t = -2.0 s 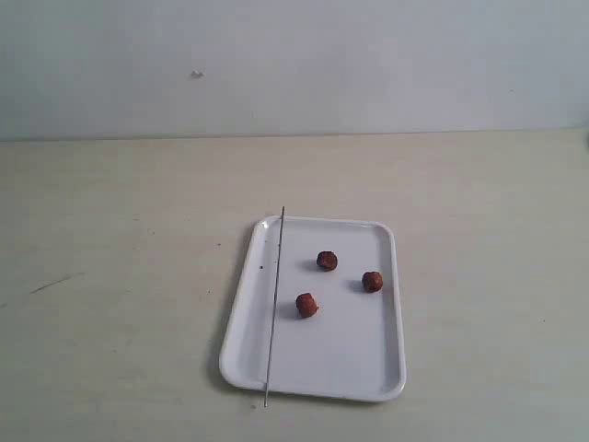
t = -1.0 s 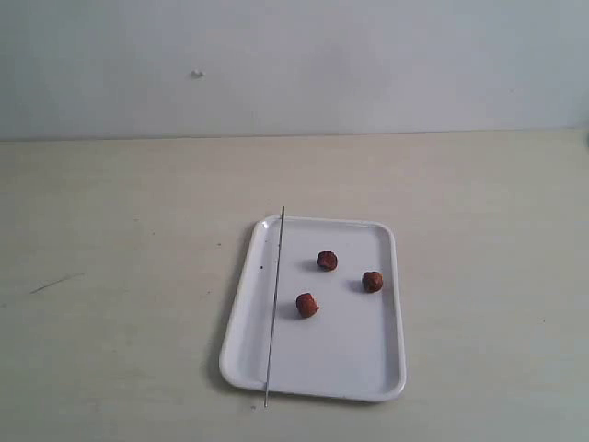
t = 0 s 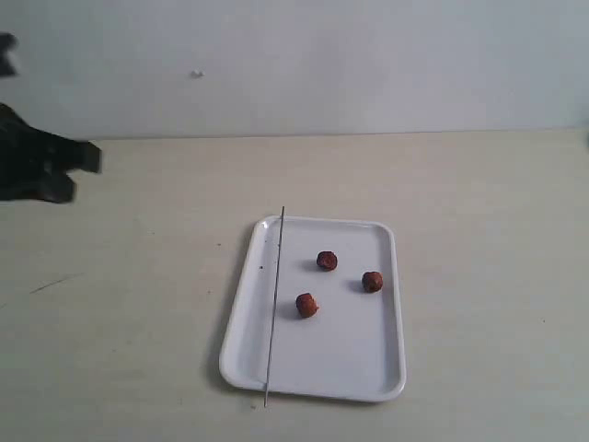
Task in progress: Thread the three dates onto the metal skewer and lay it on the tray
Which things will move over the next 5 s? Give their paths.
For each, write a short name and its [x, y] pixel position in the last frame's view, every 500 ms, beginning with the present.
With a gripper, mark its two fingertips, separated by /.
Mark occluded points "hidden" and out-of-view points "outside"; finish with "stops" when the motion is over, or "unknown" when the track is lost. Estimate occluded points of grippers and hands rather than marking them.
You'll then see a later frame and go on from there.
metal skewer: [274, 307] [274, 307] [274, 307] [274, 307] [274, 307] [275, 307] [241, 220] [202, 188] [208, 200] [181, 232] [160, 246]
robot's left gripper: [74, 197]/[74, 197] [243, 248]/[262, 254] [254, 307]/[282, 319] [258, 314]/[287, 324] [266, 329]/[295, 339] [268, 330]/[270, 331] [224, 249]/[226, 250] [180, 214]/[182, 215] [180, 228]/[181, 230] [136, 267]/[136, 268] [122, 266]/[123, 268]

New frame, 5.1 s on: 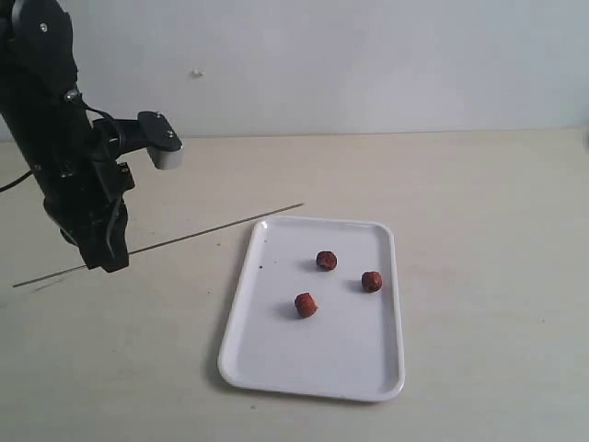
metal skewer: [158, 245] [138, 259] [150, 243] stops
robot's left gripper: [121, 266]/[121, 268] [103, 276]/[103, 278] [115, 261]/[115, 262] stops
robot's right gripper: outside outside outside outside [366, 204]/[379, 201] [374, 234]/[400, 228] [365, 262]/[394, 258] [347, 261]/[378, 257] [353, 283]/[384, 281] [351, 275]/[382, 273] [358, 271]/[389, 266]

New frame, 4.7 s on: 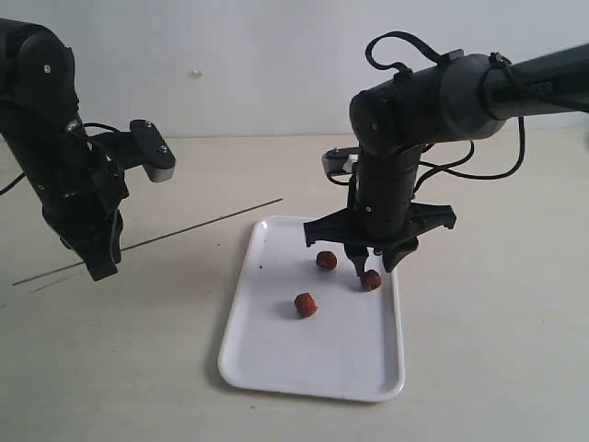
metal skewer: [147, 241] [147, 241] [147, 241] [148, 241] [149, 240] [176, 232] [220, 219] [242, 210] [260, 206] [272, 209] [273, 210]
reddish-brown date: [371, 280] [371, 280] [373, 282] [374, 285] [374, 286] [373, 234] [371, 147] [354, 110] [346, 103] [355, 93] [355, 93]
robot's left gripper: [114, 261]/[114, 263] [114, 261]/[114, 263] [114, 261]/[114, 263] [115, 260]/[115, 262] [115, 260]/[116, 261] [136, 265]/[137, 267] [200, 261]/[201, 262] [227, 249]/[229, 249] [255, 241]/[257, 241] [259, 248]/[260, 249] [258, 246]/[260, 246]
robot's right gripper: [357, 272]/[387, 269] [356, 273]/[386, 268] [356, 281]/[385, 274] [357, 293]/[386, 285] [364, 294]/[382, 289] [375, 245]/[392, 240] [374, 140]/[389, 145] [340, 103]/[353, 113] [336, 97]/[348, 107] [346, 85]/[358, 96] [344, 88]/[356, 98]

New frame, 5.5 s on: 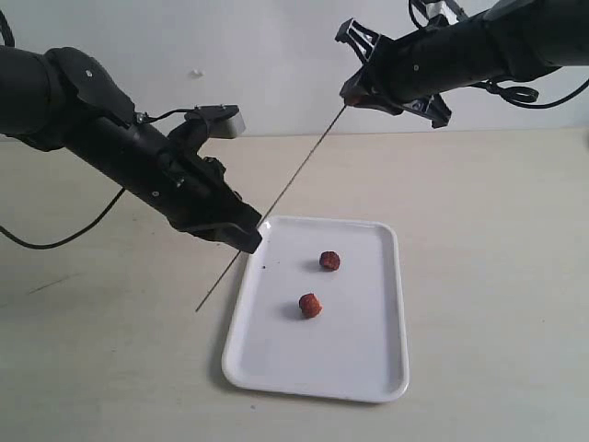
metal skewer: [271, 208] [275, 197] [278, 187] [299, 158] [316, 125] [311, 117] [276, 139] [225, 163] [179, 179] [138, 172] [139, 172]
reddish-brown date: [352, 97] [346, 99] [340, 102] [336, 105] [329, 103] [325, 95] [297, 114] [251, 138] [206, 152] [164, 146] [164, 146]
robot's left gripper: [258, 245]/[259, 246] [258, 244]/[259, 244] [261, 227]/[262, 227] [293, 187]/[295, 187] [303, 170]/[305, 171] [298, 157]/[300, 157] [274, 176]/[275, 177] [199, 208]/[201, 208] [165, 206]/[167, 207] [129, 200]/[131, 200] [128, 200]/[130, 200]
robot's right gripper: [342, 91]/[354, 101] [336, 90]/[348, 101] [332, 93]/[343, 104] [322, 102]/[334, 112] [323, 101]/[335, 111] [304, 93]/[343, 123] [339, 41]/[388, 54] [372, 174]/[416, 163] [319, 241]/[359, 217] [322, 265]/[333, 222] [321, 302]/[304, 254]

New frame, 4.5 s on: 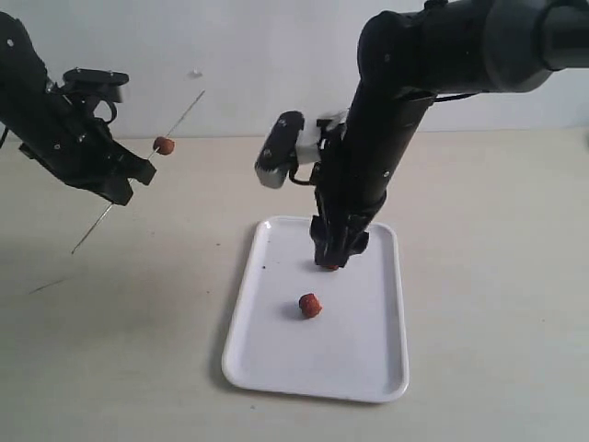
metal skewer: [138, 172] [139, 172] [139, 172] [140, 172] [141, 171] [142, 171] [148, 168] [183, 181] [227, 191] [252, 184] [271, 175]
reddish-brown date: [164, 146] [164, 146] [165, 146] [165, 146] [167, 145] [167, 144] [172, 141] [212, 155] [258, 165] [282, 157] [300, 147]
reddish-brown date: [310, 306] [310, 306] [310, 306] [310, 306] hidden hidden hidden [355, 126] [344, 103] [350, 86] [353, 72]
robot's left gripper: [129, 200]/[131, 200] [128, 200]/[130, 200] [128, 200]/[130, 200] [129, 200]/[130, 200] [131, 199]/[132, 200] [131, 199]/[133, 199] [139, 197]/[141, 197] [171, 210]/[173, 211] [213, 222]/[214, 222] [234, 218]/[235, 218] [255, 214]/[256, 214]
robot's right gripper: [322, 265]/[333, 222] [321, 302]/[304, 254] [318, 324]/[301, 278] [315, 330]/[300, 285] [314, 339]/[302, 296] [311, 328]/[307, 308] [303, 244]/[308, 225] [341, 129]/[368, 132] [332, 100]/[350, 107] [342, 74]/[359, 83] [345, 66]/[361, 76]

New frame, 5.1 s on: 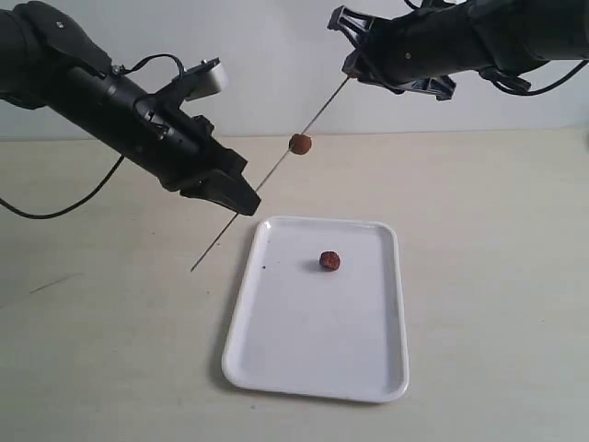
metal skewer: [272, 172] [278, 168] [283, 164] [288, 160] [301, 142] [313, 123] [271, 129] [215, 140] [183, 174] [176, 186] [178, 184]
reddish-brown date: [300, 144] [304, 141] [307, 138] [311, 134] [323, 117] [335, 99] [295, 106] [242, 118] [218, 154] [214, 167] [216, 165]
reddish-brown date: [353, 70] [353, 69] [352, 68] [352, 66] [347, 74] [343, 81] [301, 92] [250, 104] [227, 141] [225, 154] [227, 152]
robot's left gripper: [256, 209]/[258, 210] [259, 213]/[260, 214] [265, 208]/[266, 208] [272, 200]/[273, 200] [289, 159]/[291, 159] [302, 154]/[304, 154] [291, 160]/[292, 160] [205, 167]/[206, 167] [165, 201]/[166, 202] [161, 211]/[162, 211] [164, 208]/[165, 208]
robot's right gripper: [345, 65]/[361, 75] [345, 60]/[361, 71] [346, 59]/[361, 70] [343, 59]/[358, 71] [333, 68]/[346, 79] [318, 74]/[343, 90] [319, 46]/[358, 68] [350, 99]/[389, 84] [308, 220]/[343, 195] [300, 240]/[343, 233] [299, 258]/[341, 257]

